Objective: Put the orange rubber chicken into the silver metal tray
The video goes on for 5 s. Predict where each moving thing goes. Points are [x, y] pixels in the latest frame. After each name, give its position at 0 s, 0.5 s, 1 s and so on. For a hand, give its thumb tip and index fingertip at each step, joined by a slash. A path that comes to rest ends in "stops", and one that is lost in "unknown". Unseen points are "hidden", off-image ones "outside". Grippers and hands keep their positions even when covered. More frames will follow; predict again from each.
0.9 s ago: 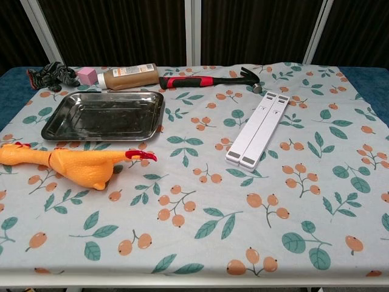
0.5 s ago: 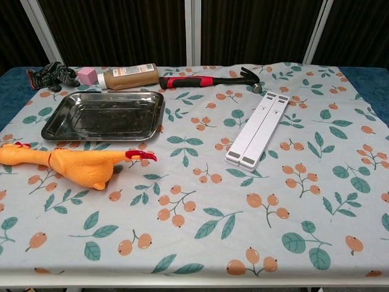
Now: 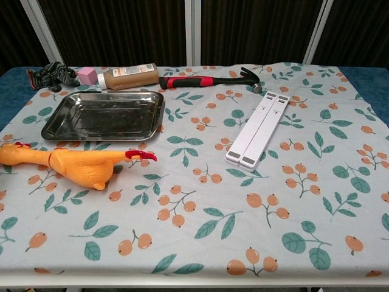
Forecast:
orange rubber chicken: [75, 164] [75, 164] [76, 162] [76, 163] [77, 163] [81, 163] [89, 120] [139, 77] [153, 57] [153, 54] [149, 56]
left robot hand: outside [21, 173]/[51, 130] [33, 173]/[50, 146] [37, 168]/[57, 138] [40, 169]/[51, 149] [38, 173]/[43, 161] [38, 141]/[43, 127] [93, 94]/[98, 77] [109, 70]/[114, 54] [111, 62]/[115, 47] [113, 60]/[116, 46]
right robot hand: outside outside outside outside outside outside outside [360, 72]/[351, 7] [247, 84]/[197, 19] [216, 82]/[161, 13] [207, 77]/[165, 19]

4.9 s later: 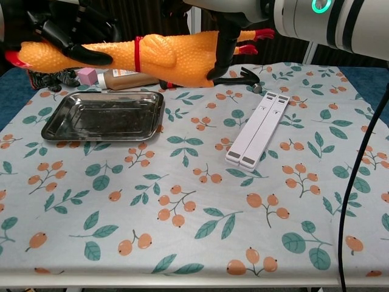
orange rubber chicken: [149, 56] [147, 57] [151, 60] [149, 54] [146, 47] [145, 49] [141, 51] [124, 63] [103, 87] [95, 103] [94, 109]
left robot hand: [112, 60]/[115, 46] [114, 61]/[116, 46] [116, 61]/[117, 47] [116, 56]/[117, 43] [115, 52]/[115, 39] [116, 53]/[116, 40] [113, 55]/[112, 42] [99, 65]/[96, 53] [84, 88]/[80, 77] [79, 105]/[79, 85] [77, 112]/[82, 78]
right robot hand: [208, 77]/[166, 19] [201, 77]/[163, 21] [203, 81]/[170, 21] [200, 79]/[165, 20] [196, 75]/[162, 21] [194, 77]/[162, 22] [202, 79]/[169, 17] [247, 79]/[222, 8] [310, 74]/[310, 9] [340, 70]/[357, 12] [349, 68]/[372, 12]

